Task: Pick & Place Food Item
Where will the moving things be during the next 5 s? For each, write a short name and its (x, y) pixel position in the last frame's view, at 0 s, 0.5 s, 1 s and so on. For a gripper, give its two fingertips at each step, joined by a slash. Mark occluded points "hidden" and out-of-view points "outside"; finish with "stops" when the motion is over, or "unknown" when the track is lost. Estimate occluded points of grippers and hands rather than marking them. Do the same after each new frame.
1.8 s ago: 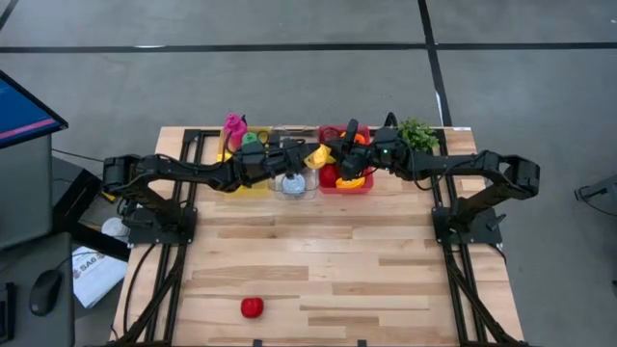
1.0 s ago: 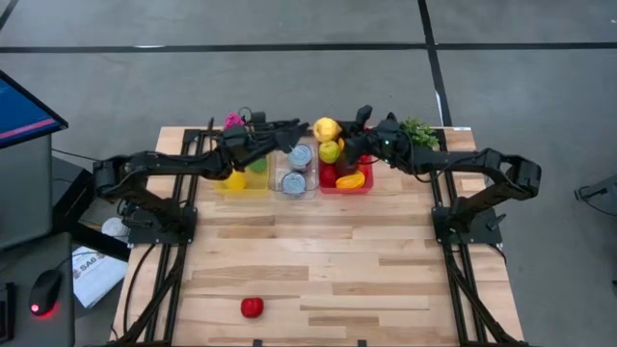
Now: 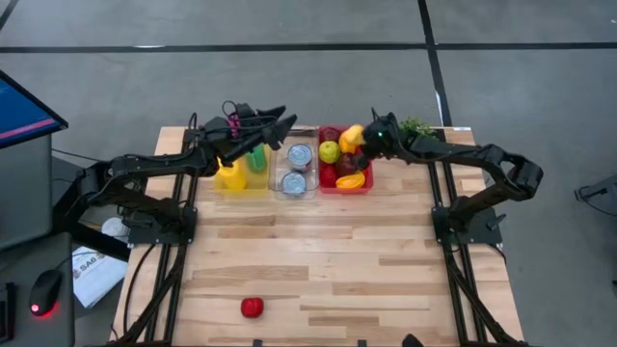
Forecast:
robot's left gripper: (286, 108)/(296, 116) (287, 109)/(297, 118) (287, 110)/(297, 118) (287, 110)/(297, 118) (287, 110)/(297, 118) (287, 110)/(297, 118) (291, 116)/(300, 123) (303, 138)/(307, 149) (306, 151)/(310, 162) (312, 199)/(306, 216) (311, 211)/(302, 230)
robot's right gripper: (358, 145)/(360, 143) (360, 154)/(362, 153) (355, 159)/(363, 154) (351, 160)/(358, 154) (353, 127)/(356, 122) (365, 115)/(367, 112) (362, 119)/(363, 118) (359, 125)/(359, 125) (356, 127)/(357, 127) (355, 126)/(355, 126) (348, 140)/(348, 139)

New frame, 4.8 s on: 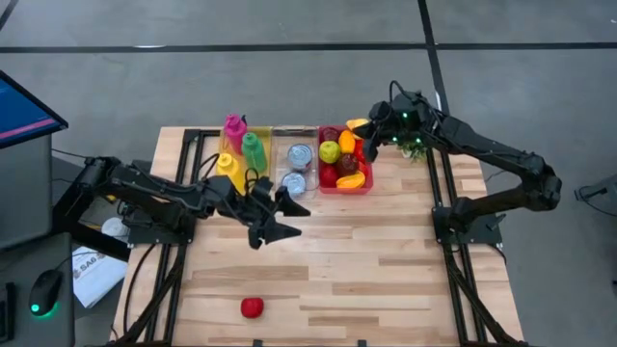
robot's left gripper: (310, 214)/(302, 232) (311, 210)/(300, 232) (308, 204)/(297, 226) (304, 220)/(304, 244) (280, 265)/(288, 285) (271, 281)/(280, 300) (292, 285)/(300, 295) (315, 271)/(324, 279) (308, 268)/(320, 285) (276, 264)/(286, 287) (265, 261)/(268, 289)
robot's right gripper: (352, 130)/(352, 130) (343, 154)/(343, 154) (344, 173)/(344, 172) (368, 170)/(368, 170) (372, 165)/(372, 165) (362, 171)/(362, 170) (363, 174)/(363, 173) (367, 177)/(367, 177) (367, 172)/(367, 172) (368, 168)/(368, 168) (368, 167)/(368, 166)

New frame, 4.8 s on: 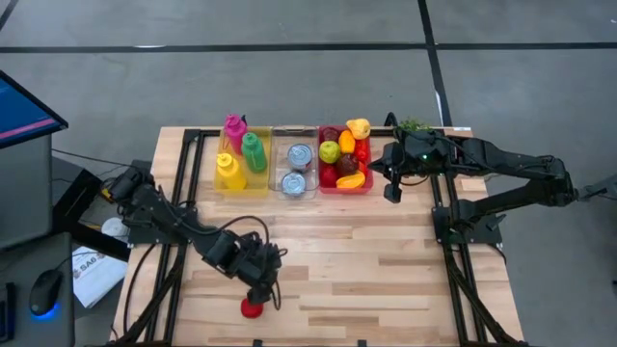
red apple: (252, 307) (252, 307) hidden (253, 307) (253, 307) (254, 305) (258, 305) (265, 298) (288, 258) (299, 215) (305, 174)
robot's left gripper: (265, 259)/(270, 286) (262, 262)/(264, 290) (264, 278)/(264, 305) (258, 295)/(254, 322) (254, 290)/(250, 317) (254, 292)/(250, 318) (257, 293)/(254, 315) (262, 292)/(261, 311) (284, 255)/(289, 271) (313, 192)/(320, 204) (307, 145)/(317, 162)
robot's right gripper: (368, 167)/(368, 166) (368, 167)/(368, 166) (368, 167)/(368, 167) (368, 167)/(368, 166) (368, 167)/(368, 166) (368, 167)/(368, 166) (369, 163)/(369, 163) (369, 163)/(369, 162) (369, 163)/(369, 163) (371, 159)/(371, 159) (361, 136)/(362, 135)

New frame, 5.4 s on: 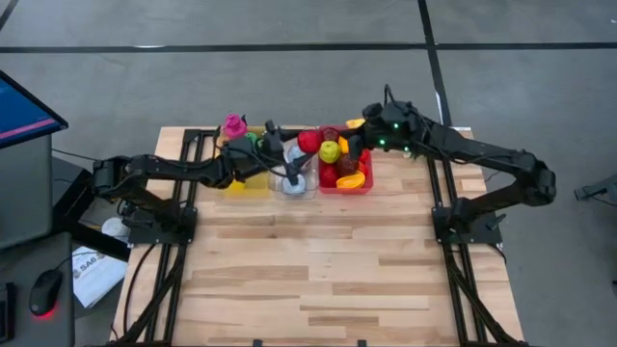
red apple: (309, 141) (309, 138) (308, 137) (308, 137) (308, 138) (309, 140) (310, 142) (312, 140) (314, 136) (326, 140) (334, 151)
robot's left gripper: (307, 133)/(316, 151) (308, 128)/(315, 147) (308, 128)/(315, 147) (308, 128)/(315, 147) (308, 129)/(315, 147) (308, 131)/(316, 150) (310, 134)/(317, 153) (310, 134)/(317, 154) (307, 130)/(316, 154) (301, 125)/(311, 150) (295, 118)/(308, 142)
robot's right gripper: (341, 131)/(341, 131) (342, 132)/(342, 132) (334, 134)/(334, 134) (331, 132)/(331, 132) (318, 135)/(318, 137) (316, 138)/(315, 140) (314, 141)/(314, 142) (314, 142)/(314, 143) (318, 132)/(318, 134) (334, 130)/(338, 130) (332, 153)/(340, 147)

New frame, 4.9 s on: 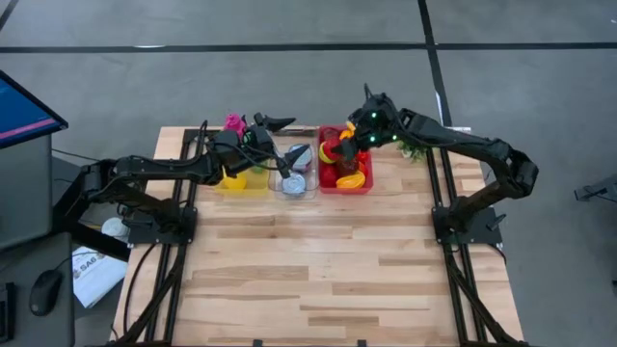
red apple: (334, 148) (334, 159) (332, 174) stops
robot's left gripper: (296, 120)/(309, 145) (291, 115)/(306, 137) (291, 115)/(306, 137) (291, 115)/(306, 136) (291, 115)/(306, 136) (295, 126)/(304, 142) (289, 140)/(290, 143) (277, 153)/(277, 153) (262, 154)/(262, 154) (257, 153)/(257, 154) (235, 155)/(235, 156)
robot's right gripper: (331, 149)/(338, 145) (330, 162)/(339, 153) (324, 179)/(333, 170) (326, 182)/(336, 170) (323, 177)/(334, 161) (324, 154)/(328, 147) (323, 139)/(324, 138) (332, 141)/(332, 141) (371, 144)/(371, 144) (387, 153)/(388, 152) (400, 158)/(400, 157)

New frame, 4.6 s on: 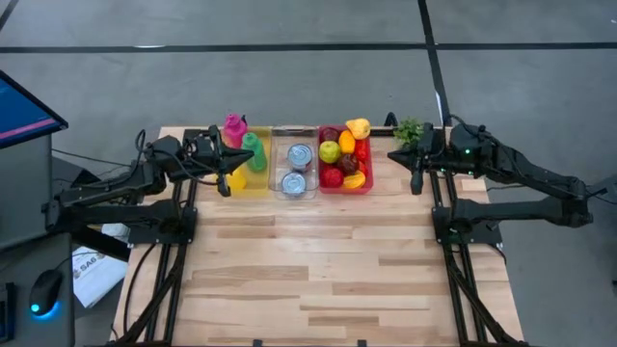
robot's left gripper: (255, 152)/(255, 153) (230, 154)/(230, 155) (223, 156)/(223, 156) (224, 156)/(224, 157) (224, 156)/(224, 156) (224, 156)/(224, 156) (222, 152)/(222, 152) stops
robot's right gripper: (388, 155)/(388, 154) (406, 158)/(406, 157) (433, 156)/(433, 155) (412, 163)/(412, 162) (425, 164)/(425, 164) (424, 164)/(424, 163) (417, 167)/(417, 166) (410, 169)/(410, 168) (410, 169)/(410, 168) (403, 173)/(403, 173) (395, 180)/(395, 179)

